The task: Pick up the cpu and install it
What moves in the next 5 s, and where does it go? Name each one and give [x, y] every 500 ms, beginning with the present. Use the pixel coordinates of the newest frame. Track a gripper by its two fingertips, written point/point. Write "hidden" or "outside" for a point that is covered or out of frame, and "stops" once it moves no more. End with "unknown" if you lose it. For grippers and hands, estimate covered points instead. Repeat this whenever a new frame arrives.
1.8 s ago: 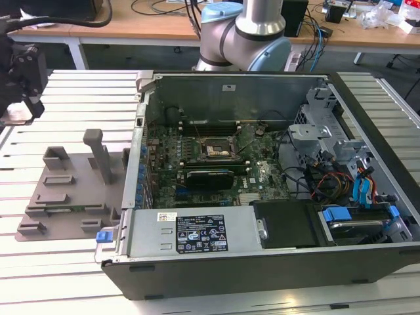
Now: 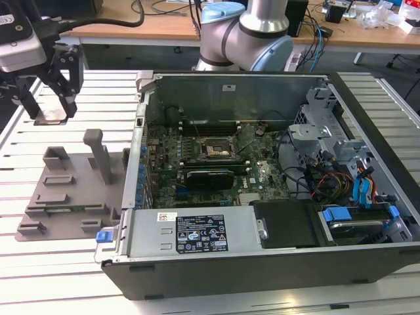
silver square CPU: [52, 114] [62, 114] [75, 114] [85, 114] [95, 114] [107, 114] [116, 113] [125, 113] [134, 113] [143, 113] [152, 113]
gripper: [74, 117]/[44, 118] [83, 117]/[53, 118] [96, 116]/[67, 118] [107, 116]/[78, 118] [118, 116]/[88, 118] [127, 116]/[98, 118] [139, 116]/[110, 117] [145, 116]/[116, 117] [152, 116]/[124, 117] [161, 115]/[133, 117] [168, 115]/[140, 117]

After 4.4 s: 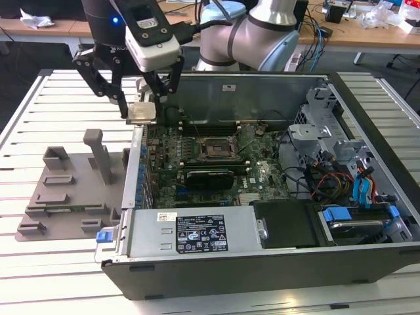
silver square CPU: [142, 113] [150, 113] [157, 113] [163, 113] [167, 113] [174, 113] [185, 113] [196, 113] [209, 114] [221, 114] [229, 114]
gripper: [159, 115]/[131, 117] [167, 115]/[139, 117] [173, 115]/[144, 117] [177, 115]/[149, 117] [183, 115]/[155, 117] [189, 115]/[161, 116] [201, 115]/[173, 117] [212, 115]/[184, 117] [225, 116]/[198, 117] [235, 116]/[208, 117] [242, 116]/[215, 117]

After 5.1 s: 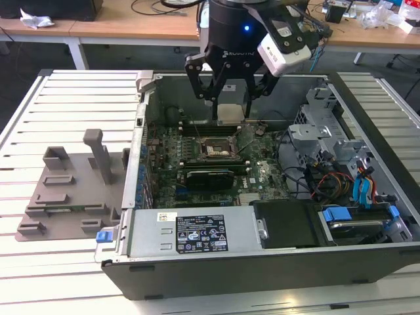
gripper: [244, 116]/[217, 117] [249, 118]/[223, 120] [249, 119]/[223, 120] [248, 120]/[223, 122] [248, 121]/[223, 122] [247, 117]/[222, 118] [247, 116]/[223, 117] [247, 115]/[223, 116] [245, 109]/[222, 111] stops

